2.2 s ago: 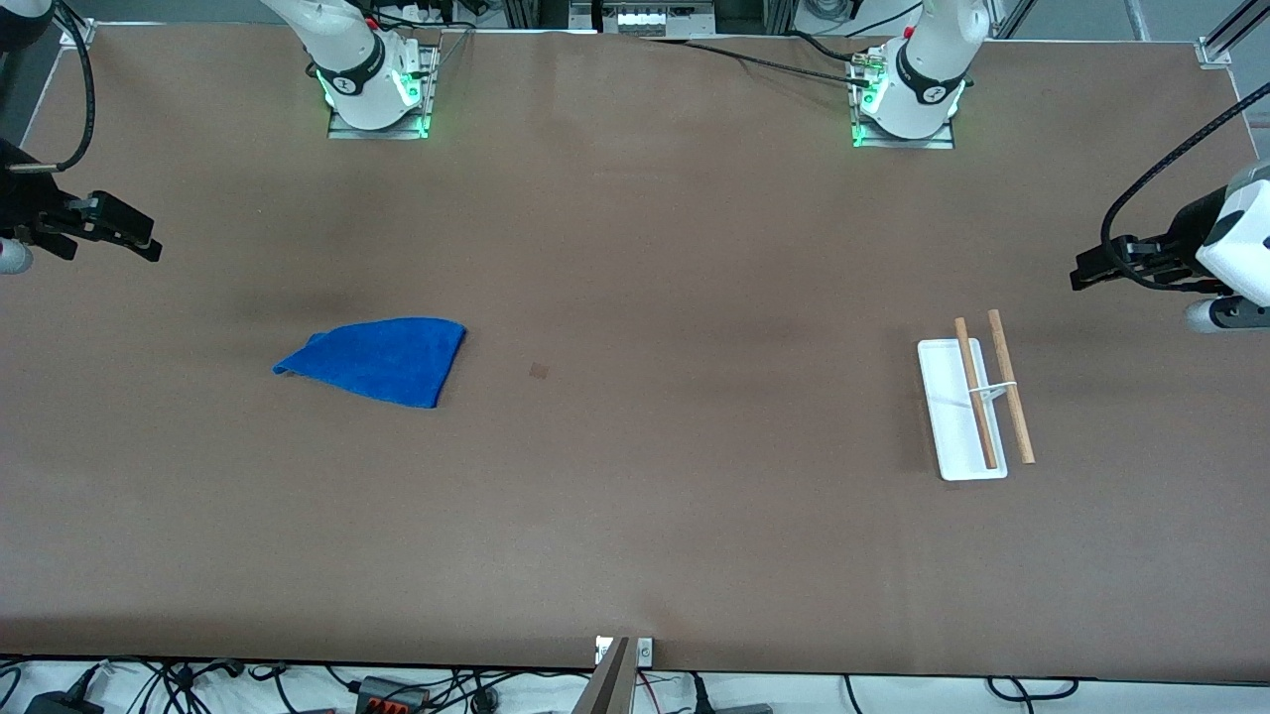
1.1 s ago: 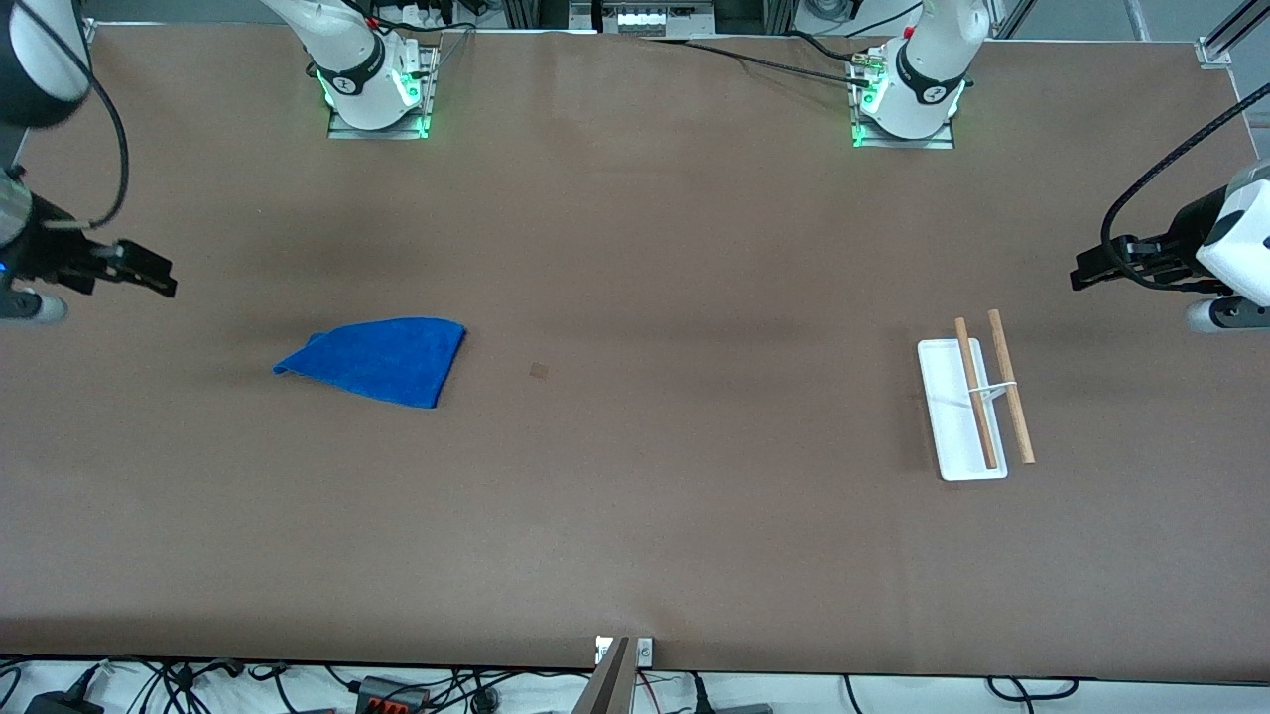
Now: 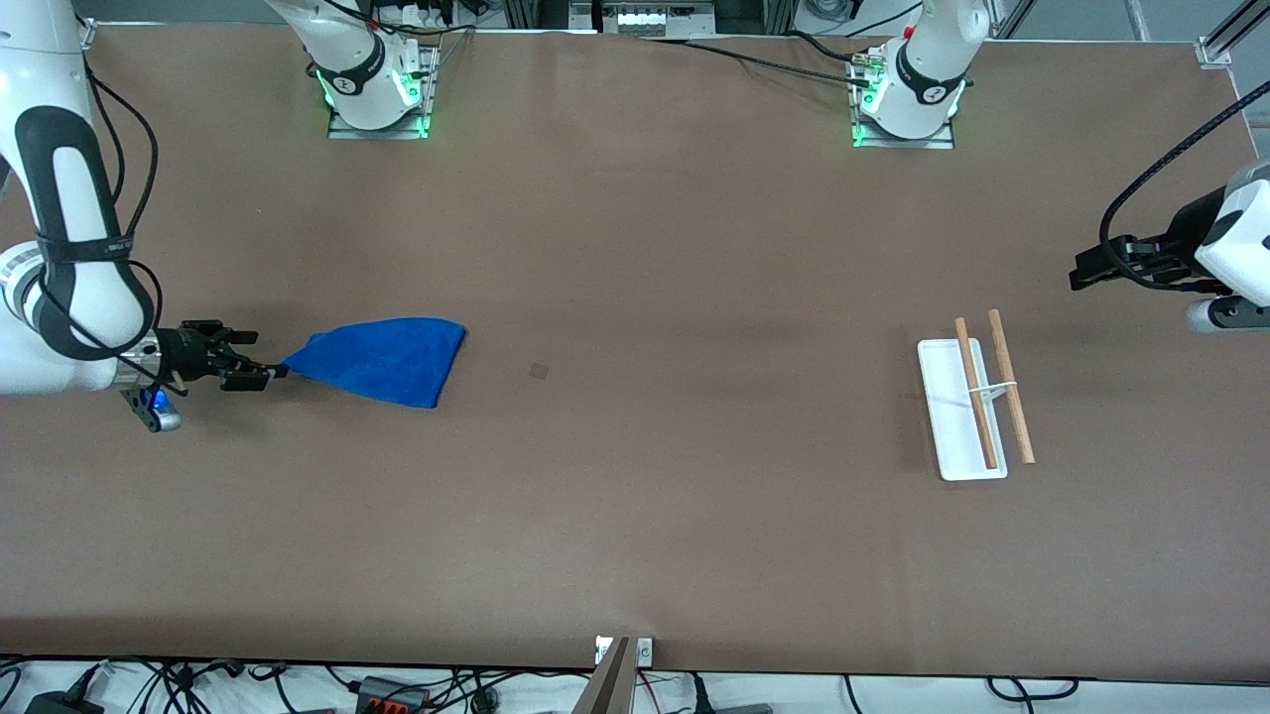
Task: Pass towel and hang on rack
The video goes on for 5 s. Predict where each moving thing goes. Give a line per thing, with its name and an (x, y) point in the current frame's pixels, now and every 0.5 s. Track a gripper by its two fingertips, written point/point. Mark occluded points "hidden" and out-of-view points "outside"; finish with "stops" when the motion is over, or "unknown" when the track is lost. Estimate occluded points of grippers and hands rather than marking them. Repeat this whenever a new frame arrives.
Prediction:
blue towel: (385, 359) (385, 359) (385, 359) (385, 359) (411, 358) (474, 357) (538, 355) (647, 356) (710, 352) (746, 345) (742, 347)
robot's left gripper: (1074, 282)/(1150, 280) (1075, 283)/(1151, 280) (1077, 283)/(1153, 280) (1077, 282)/(1153, 280) (1078, 282)/(1154, 279) (1075, 275)/(1151, 272) (1066, 258)/(1141, 256) (1041, 263)/(1111, 264) (949, 282)/(990, 312) (859, 296)/(880, 341) (769, 291)/(789, 337)
robot's right gripper: (255, 338)/(284, 369) (261, 363)/(283, 396) (271, 352)/(292, 385) (286, 351)/(294, 363) (278, 361)/(278, 362) (285, 361)/(286, 361) (472, 339)/(473, 339) (649, 320)/(650, 320) (740, 303)/(741, 302) (768, 296)/(769, 295) (771, 295)/(773, 294)

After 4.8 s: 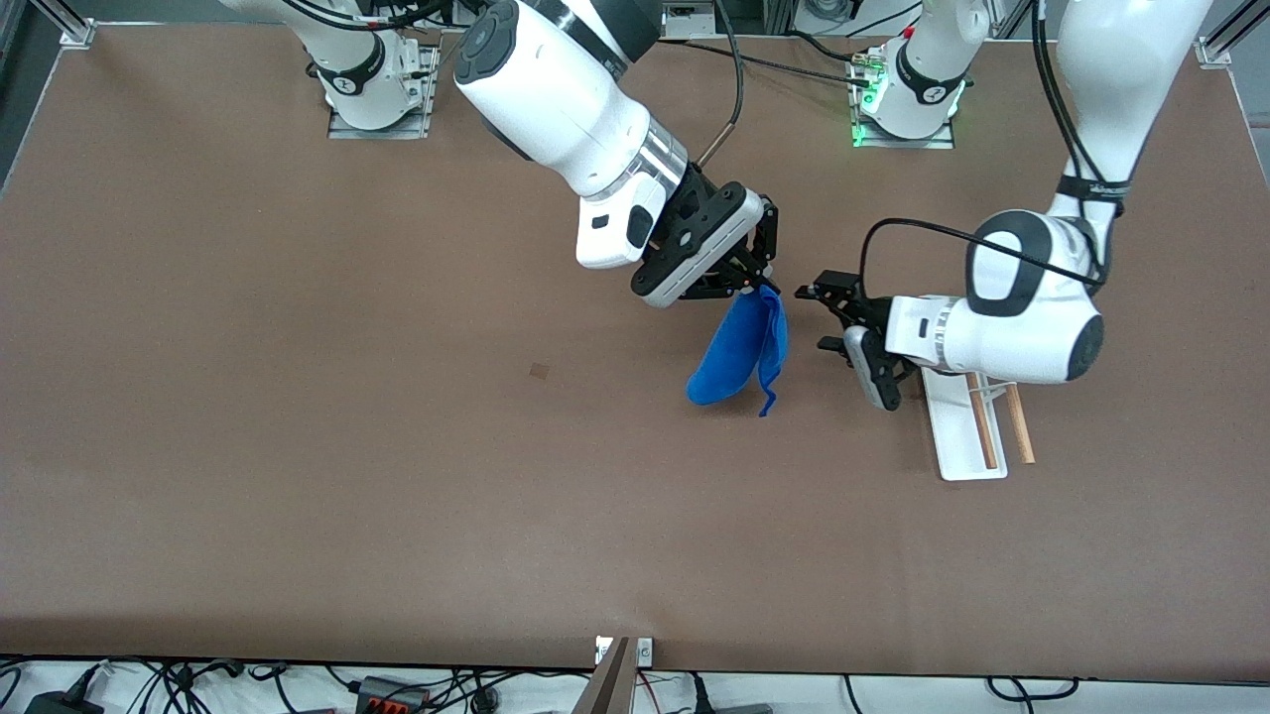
blue towel: (740, 349) (746, 343) (740, 353) (733, 354) (731, 356) (749, 356) (797, 359) (857, 368) (901, 384) (945, 400) (987, 411)
robot's left gripper: (798, 293)/(818, 340) (731, 289)/(753, 339) (707, 279)/(726, 333) (699, 290)/(712, 330) (699, 322)/(701, 328) (736, 328)/(736, 330) (825, 335)/(826, 337) (869, 334)/(870, 336) (948, 348)/(949, 349) (1026, 370)/(1027, 371) (1068, 386)/(1070, 387)
robot's right gripper: (772, 295)/(773, 294) (771, 296)/(772, 295) (770, 297)/(771, 296) (769, 298)/(771, 297) (769, 302)/(770, 301) (769, 303)/(770, 302) (751, 320)/(772, 302) (639, 367)/(702, 326) (414, 386)/(485, 371) (286, 403)/(360, 404) (166, 392)/(240, 399)

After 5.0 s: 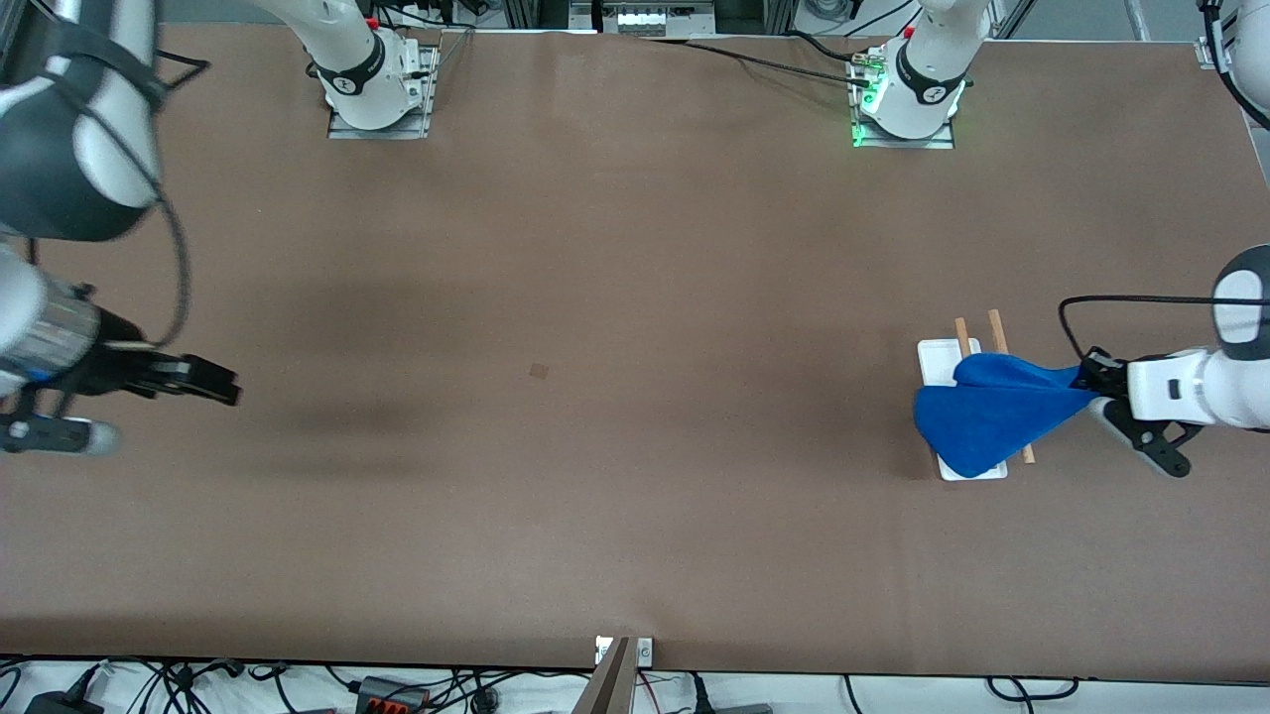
robot's left gripper: (1074, 385)/(1076, 386) (1082, 389)/(1083, 390) (1066, 393)/(1067, 394) (1051, 390)/(1073, 410) (1073, 371)/(1112, 410) (1142, 351)/(1189, 393) (1133, 319)/(1190, 359) (1105, 314)/(1168, 340) (1092, 304)/(1161, 320) (1096, 302)/(1170, 314) (1116, 291)/(1203, 292)
robot's right gripper: (154, 389)/(228, 396) (69, 337)/(147, 340) (110, 309)/(185, 311) (117, 292)/(191, 292) (103, 277)/(180, 277) (105, 276)/(181, 276) (100, 276)/(176, 277) (101, 271)/(177, 271) stops

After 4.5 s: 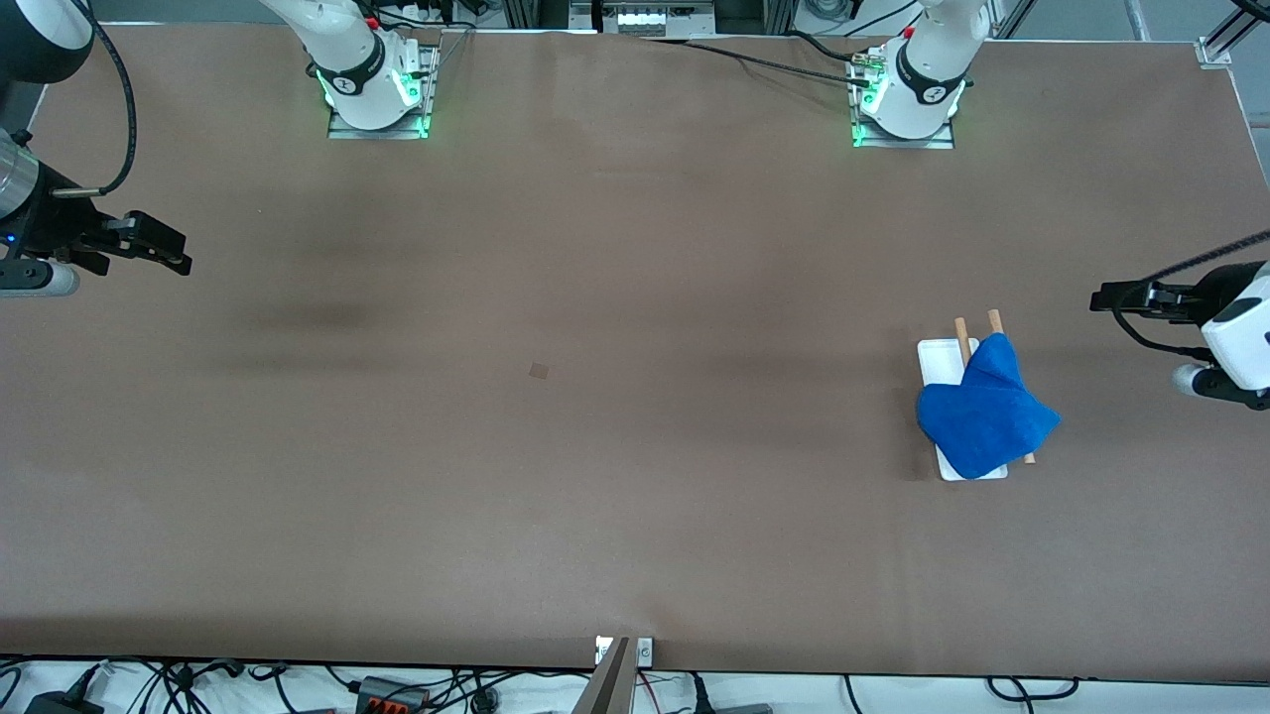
robot's left gripper: (1095, 302)/(1168, 314) (1114, 296)/(1200, 299) (1093, 260)/(1172, 258) (1086, 257)/(1160, 255) (1075, 257)/(1150, 257) stops

